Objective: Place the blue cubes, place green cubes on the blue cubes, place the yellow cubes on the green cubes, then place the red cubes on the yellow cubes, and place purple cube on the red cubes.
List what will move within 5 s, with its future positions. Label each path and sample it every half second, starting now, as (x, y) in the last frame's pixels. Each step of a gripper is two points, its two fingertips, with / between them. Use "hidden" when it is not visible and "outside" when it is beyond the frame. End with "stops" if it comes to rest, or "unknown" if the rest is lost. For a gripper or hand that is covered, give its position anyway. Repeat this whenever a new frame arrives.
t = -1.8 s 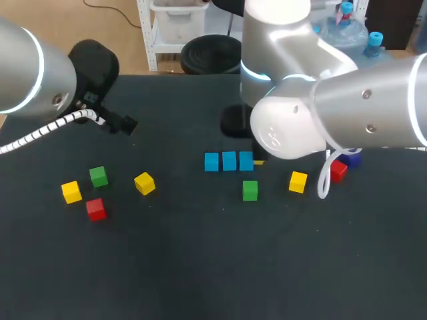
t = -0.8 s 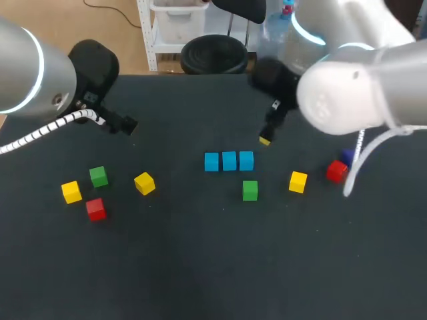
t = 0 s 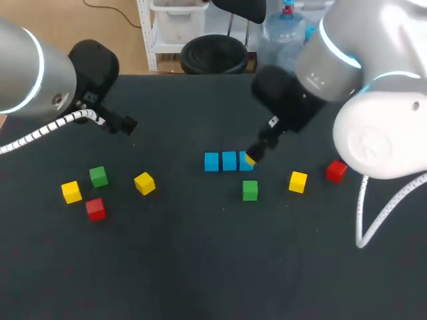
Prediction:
green cube: (250, 191) (250, 191) (250, 191) (250, 191) (250, 191) (250, 190) (250, 189) (249, 182) (248, 172) (247, 161) (245, 154)
robot's right gripper: (251, 161)/(272, 138) (273, 182)/(276, 150) (259, 187)/(255, 157) (252, 202)/(248, 173) (255, 204)/(251, 176) (252, 200)/(250, 184) (251, 197)/(250, 188) (250, 186)/(248, 176) (254, 172)/(251, 162) (249, 165)/(247, 155) (246, 160)/(244, 150)

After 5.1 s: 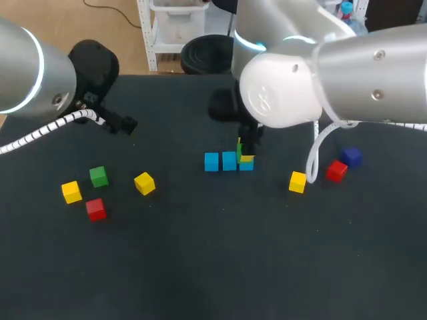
robot's right gripper: (245, 159)/(244, 150) (243, 157)/(241, 148) (241, 152)/(239, 144) (240, 155)/(238, 147) (242, 156)/(240, 148) (242, 157)/(240, 149) (242, 158)/(240, 149) (242, 158)/(240, 150) (243, 162)/(240, 146) (243, 164)/(239, 141) (241, 161)/(237, 137)

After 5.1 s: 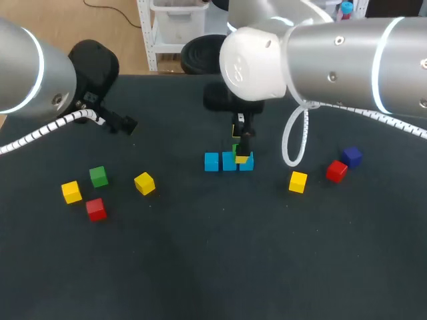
robot's right gripper: (240, 162)/(237, 137) (240, 148)/(237, 123) (242, 145)/(241, 135) (242, 161)/(242, 161) (245, 168)/(245, 168) (243, 167)/(243, 167) (242, 166)/(242, 165) (243, 164)/(242, 164) (242, 164)/(242, 164) (237, 158)/(237, 158) (245, 117)/(245, 117)

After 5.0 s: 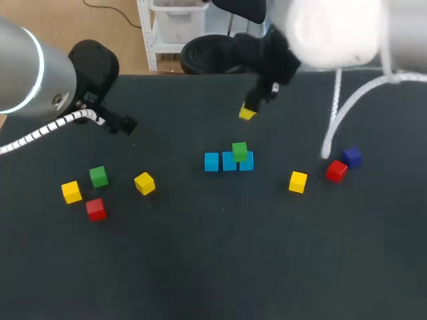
robot's left gripper: (94, 98)/(130, 124) (94, 98)/(130, 124) (94, 98)/(130, 124) (100, 102)/(124, 119) (106, 106)/(118, 115) (86, 86)/(117, 119) (89, 105)/(103, 144) (99, 134)/(109, 168) (100, 146)/(109, 181) (103, 153)/(111, 186) (109, 138)/(126, 167)
robot's right gripper: (245, 117)/(245, 117) (257, 114)/(258, 112) (255, 125)/(263, 104) (253, 129)/(264, 101) stops

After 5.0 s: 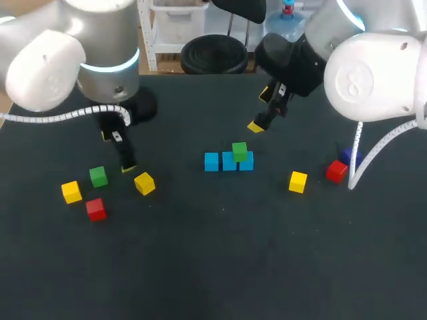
robot's left gripper: (109, 138)/(126, 167) (95, 102)/(117, 131) (80, 113)/(104, 143) (79, 110)/(103, 140) (93, 110)/(99, 147) (109, 130)/(111, 163) (108, 127)/(112, 160) (108, 139)/(110, 172) (75, 147)/(81, 180) (87, 163)/(92, 197) (93, 155)/(98, 187)

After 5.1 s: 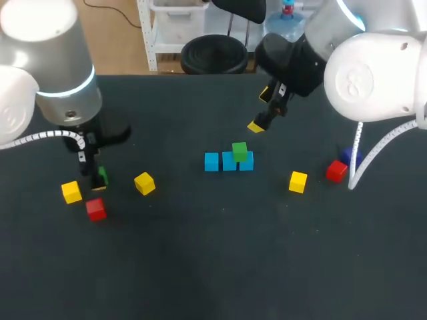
green cube: (99, 177) (99, 177) (99, 175) (102, 166) (117, 154) (135, 144) (150, 138) (159, 135) (174, 132) (189, 129) (197, 127)
robot's left gripper: (94, 154)/(99, 187) (95, 161)/(98, 181) (96, 167)/(98, 177) (99, 157)/(100, 167) (111, 146)/(111, 156) (132, 134)/(132, 144) (150, 127)/(151, 137) (151, 127)/(151, 137) (154, 126)/(153, 136) (186, 119)/(184, 130) (199, 116)/(196, 126)

